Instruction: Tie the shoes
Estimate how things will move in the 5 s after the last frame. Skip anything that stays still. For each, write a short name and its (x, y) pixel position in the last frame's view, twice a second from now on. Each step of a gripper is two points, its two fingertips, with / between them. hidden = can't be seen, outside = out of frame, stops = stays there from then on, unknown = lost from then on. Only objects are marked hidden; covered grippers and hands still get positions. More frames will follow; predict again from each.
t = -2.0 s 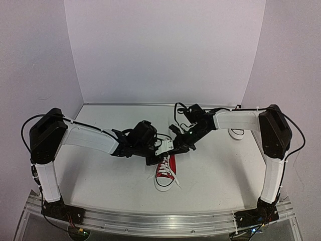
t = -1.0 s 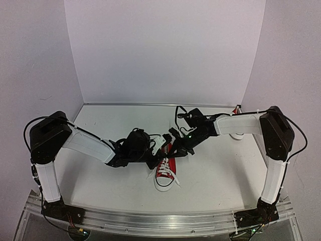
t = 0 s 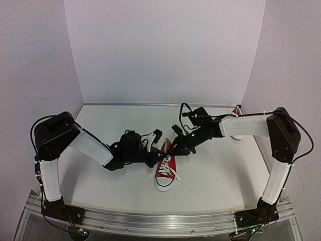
right gripper: (167, 153)/(168, 155) (169, 152)/(172, 155) (169, 153)/(170, 155) (168, 156)/(169, 157) (164, 158)/(165, 159) (164, 155)/(165, 157) (165, 154)/(166, 156) (167, 156)/(168, 158) (172, 149)/(174, 152) (171, 154)/(174, 157) (169, 155)/(172, 158)

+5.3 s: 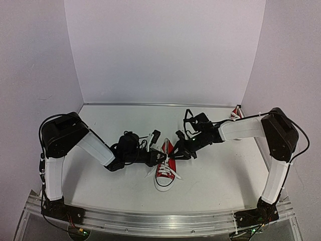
left gripper: (167, 155)/(167, 159) (167, 155)/(167, 159) (165, 153)/(165, 156) (162, 147)/(162, 149) (163, 146)/(163, 148) (167, 149)/(167, 150) (168, 149)/(167, 151) (164, 150)/(163, 151) (160, 149)/(160, 151) (159, 150)/(158, 152) (157, 151)/(157, 153)
right gripper: (169, 156)/(172, 159) (168, 158)/(169, 160) (168, 159)/(169, 160) (167, 159)/(168, 161) (165, 161)/(166, 162) (166, 161)/(167, 162) (167, 161)/(168, 162) (172, 162)/(173, 164) (178, 164)/(179, 166) (180, 165)/(181, 167) (182, 166)/(183, 167)

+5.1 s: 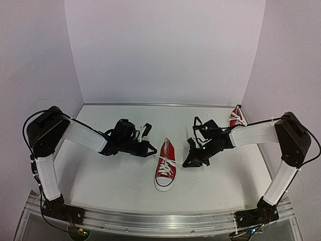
left gripper: (157, 151)/(156, 153) (161, 156)/(160, 158) (165, 161)/(164, 163) (169, 166)/(167, 168) (169, 167)/(167, 169) (165, 165)/(164, 167) (161, 165)/(160, 166) (157, 164)/(156, 165) (155, 163)/(154, 165) (159, 163)/(156, 165) (164, 162)/(161, 165)
right gripper: (182, 166)/(183, 167) (180, 164)/(181, 165) (178, 162)/(180, 164) (176, 161)/(178, 162) (174, 160)/(176, 161) (174, 160)/(176, 162) stops

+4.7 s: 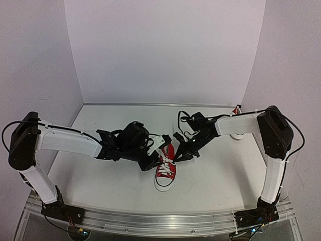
left gripper: (163, 162)/(160, 165) (165, 163)/(163, 165) (164, 168)/(161, 170) (166, 163)/(164, 165) (165, 148)/(164, 151) (165, 152)/(165, 153) (156, 149)/(156, 151) (149, 151)/(149, 152) (148, 148)/(147, 150) (152, 159)/(150, 160) (156, 186)/(154, 185)
right gripper: (173, 161)/(174, 162) (173, 161)/(174, 162) (173, 161)/(174, 162) (173, 161)/(174, 163) (173, 158)/(174, 160) (173, 158)/(174, 159) (177, 162)/(178, 164) (178, 162)/(179, 164) (178, 161)/(180, 163) (173, 154)/(180, 157) (164, 137)/(173, 140)

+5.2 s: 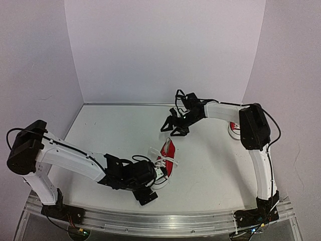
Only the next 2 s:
red sneaker with white laces: (162, 165) (167, 166) (170, 171) (169, 174) (167, 177)
left gripper: (157, 195)/(155, 194) (150, 165)/(147, 172) (143, 141)/(140, 152) (140, 134)/(139, 142) (136, 130)/(137, 135)
right gripper: (161, 131)/(171, 135) (172, 153)/(182, 157) (177, 166)/(187, 171) (170, 168)/(180, 173) (160, 167)/(170, 171)

